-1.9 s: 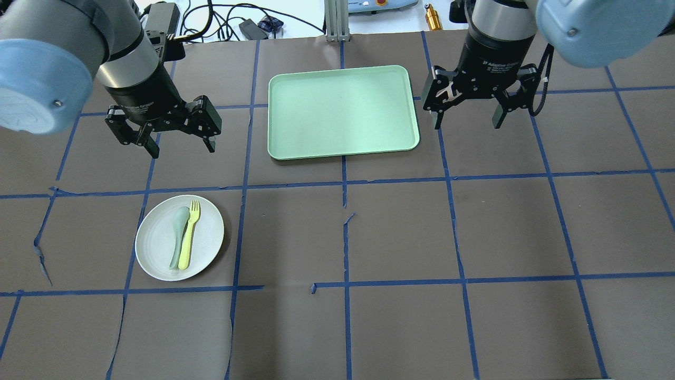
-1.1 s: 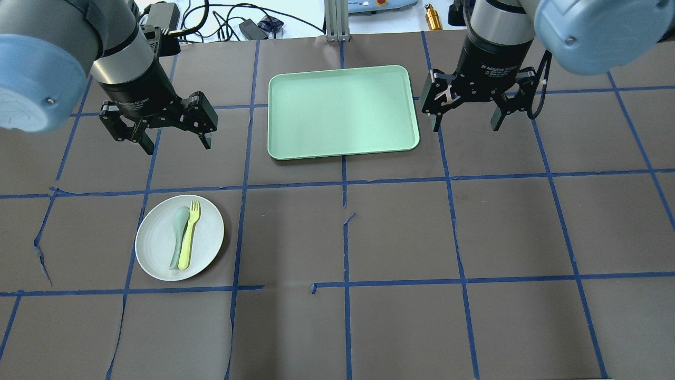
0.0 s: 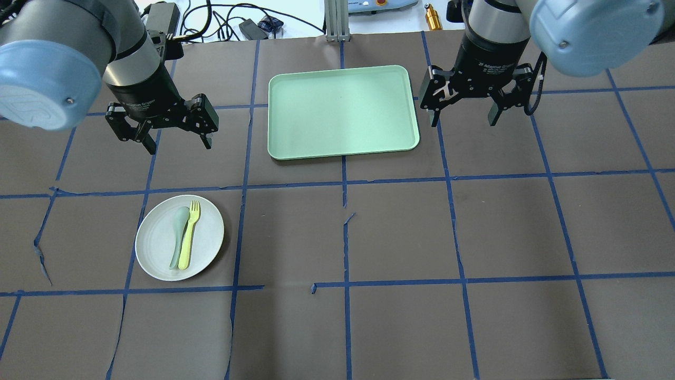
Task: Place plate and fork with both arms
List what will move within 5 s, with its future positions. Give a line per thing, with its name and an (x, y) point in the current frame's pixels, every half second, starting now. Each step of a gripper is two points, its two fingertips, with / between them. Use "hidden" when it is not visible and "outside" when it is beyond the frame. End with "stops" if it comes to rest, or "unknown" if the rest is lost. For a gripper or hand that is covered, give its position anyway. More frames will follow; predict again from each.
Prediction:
white round plate: (179, 237) (179, 237) (179, 237) (179, 237) (179, 237) (179, 237) (179, 237) (176, 227) (197, 181) (243, 123) (302, 97)
yellow plastic fork: (189, 235) (189, 235) (189, 235) (189, 235) (189, 235) (189, 235) (189, 235) (185, 225) (206, 180) (252, 123) (309, 97)
pale green spoon: (178, 236) (178, 236) (178, 236) (178, 236) (178, 236) (178, 236) (178, 236) (175, 226) (195, 183) (240, 129) (298, 104)
robot's left gripper: (157, 151)/(208, 146) (154, 151)/(205, 146) (116, 158)/(165, 148) (100, 187)/(140, 181) (116, 223)/(144, 219) (125, 237)/(150, 235) (132, 242)/(147, 241) (134, 233)/(136, 233) (135, 193)/(137, 192) (203, 134)/(204, 134) (271, 108)/(272, 107)

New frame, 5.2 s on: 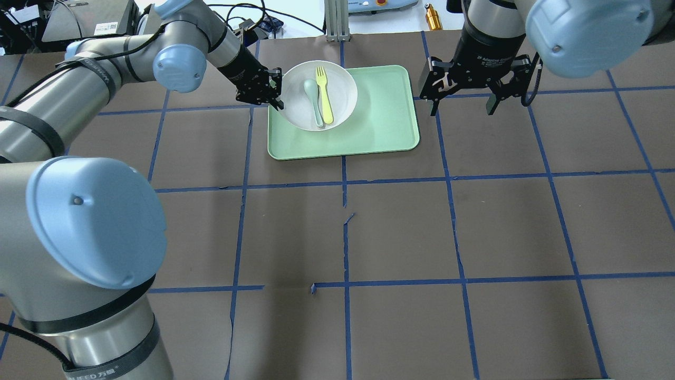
white round plate: (317, 95) (331, 102) (340, 108) stops
yellow plastic fork: (324, 95) (337, 102) (347, 109) stops
pale green spoon: (313, 102) (327, 108) (335, 113) stops
robot's left gripper: (283, 109)/(284, 108) (298, 115)/(300, 115) (303, 115)/(305, 115) (265, 102)/(291, 95) (179, 101)/(218, 97) (157, 120)/(197, 117) (161, 128)/(201, 126) stops
robot's right gripper: (434, 111)/(487, 111) (434, 111)/(486, 111) (434, 110)/(485, 110) (422, 87)/(469, 85) (397, 77)/(429, 74) (362, 92)/(384, 90) (348, 103)/(367, 101) (345, 111)/(364, 109) (345, 116)/(364, 114) stops

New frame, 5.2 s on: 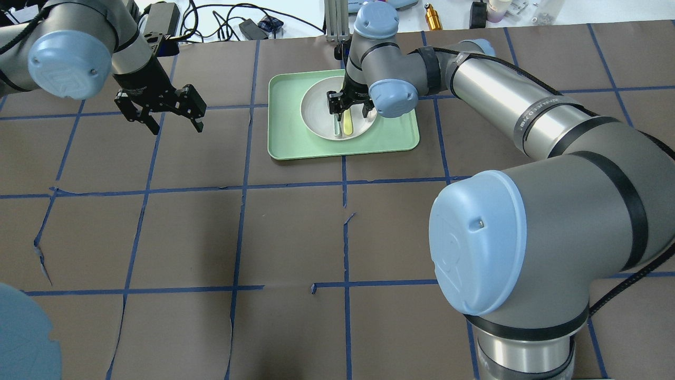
yellow plastic fork: (347, 109) (348, 106) (349, 103) (355, 94) (372, 82) (389, 91) (386, 104) (382, 109) stops
robot's left gripper: (159, 132)/(200, 130) (157, 132)/(198, 129) (157, 130)/(197, 128) (157, 129)/(196, 127) (156, 126)/(196, 124) (157, 127)/(197, 125) (157, 127)/(197, 125) (158, 123)/(199, 121) (179, 125)/(223, 121) (184, 145)/(232, 141) (179, 156)/(230, 153)
robot's right gripper: (342, 116)/(364, 113) (342, 119)/(364, 116) (352, 119)/(356, 118) (354, 108)/(358, 108) (377, 96)/(381, 95) (392, 109)/(396, 109) (390, 114)/(401, 114) (391, 102)/(427, 98) (417, 98)/(461, 91) (429, 107)/(480, 100) (429, 120)/(479, 112)

